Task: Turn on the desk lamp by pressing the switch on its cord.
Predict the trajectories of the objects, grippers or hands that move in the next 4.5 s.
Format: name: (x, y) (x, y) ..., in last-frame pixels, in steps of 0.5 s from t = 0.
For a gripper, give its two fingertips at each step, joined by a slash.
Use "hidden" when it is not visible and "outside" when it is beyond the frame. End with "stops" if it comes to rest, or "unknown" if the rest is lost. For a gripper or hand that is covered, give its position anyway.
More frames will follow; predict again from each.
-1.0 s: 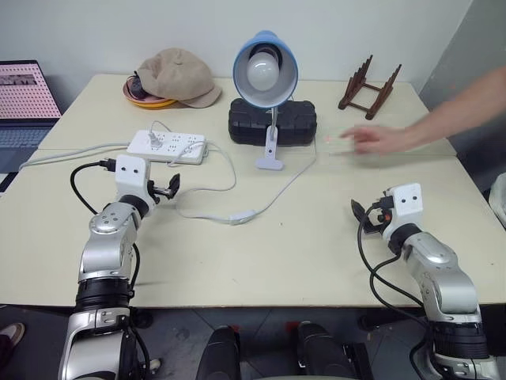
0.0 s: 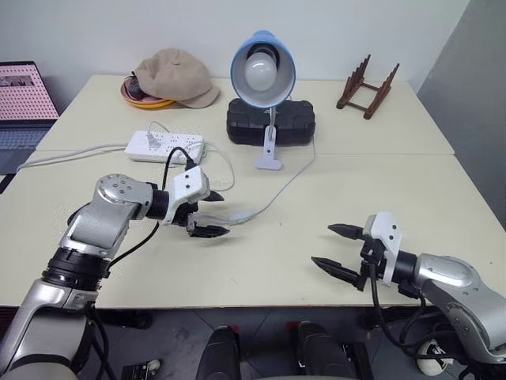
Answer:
white inline cord switch: (242, 217) (243, 217) (244, 216) (259, 205) (289, 193) (297, 194) (298, 198) (300, 200) (287, 193) (277, 198)
left gripper: (230, 231)/(225, 199) (234, 228)/(229, 204) (238, 226)/(234, 212) (258, 218)/(254, 211) (287, 208)/(283, 203) (296, 210)/(292, 205) (298, 214)/(294, 209) (300, 217)/(296, 212) (288, 208)/(283, 202) (275, 210)/(271, 202)
right gripper: (311, 258)/(327, 227) (308, 254)/(328, 226) (305, 253)/(326, 226) (302, 237)/(319, 227) (295, 202)/(301, 206) (288, 195)/(294, 200) (288, 197)/(294, 202) (289, 199)/(294, 204) (303, 217)/(315, 210) (310, 226)/(336, 206)

